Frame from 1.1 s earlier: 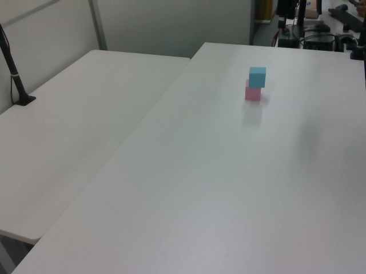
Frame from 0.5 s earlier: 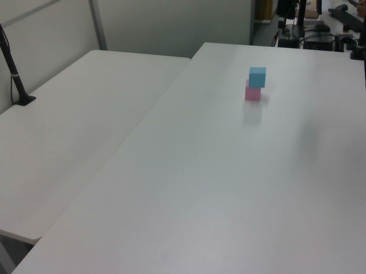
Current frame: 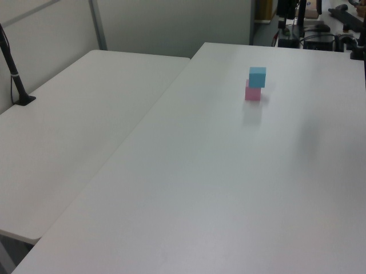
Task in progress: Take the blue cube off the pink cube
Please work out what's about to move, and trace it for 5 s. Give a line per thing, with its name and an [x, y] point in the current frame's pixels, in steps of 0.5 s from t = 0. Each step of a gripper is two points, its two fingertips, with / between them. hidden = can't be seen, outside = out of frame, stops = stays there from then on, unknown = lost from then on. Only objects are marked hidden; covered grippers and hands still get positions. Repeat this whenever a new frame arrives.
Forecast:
blue cube: [257, 77] [257, 77] [257, 77] [257, 77] [257, 77] [257, 77] [258, 77] [264, 68] [279, 63] [282, 72] [283, 77]
gripper: [290, 20]/[281, 28] [290, 19]/[282, 28] [292, 19]/[284, 28] [287, 27]/[286, 36] [270, 52]/[268, 62] [259, 66]/[255, 77] [255, 74]/[251, 82] [260, 64]/[256, 70] [279, 58]/[275, 64] [280, 71]/[276, 77] [281, 66]/[275, 76]

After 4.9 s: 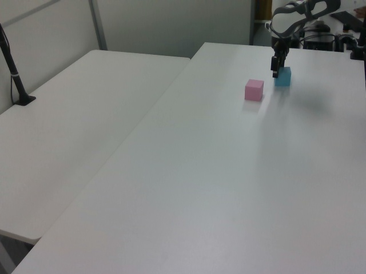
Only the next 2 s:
gripper: [281, 69]/[276, 77] [279, 48]/[272, 59] [288, 23]/[277, 32] [288, 18]/[275, 26] [286, 20]/[275, 28]

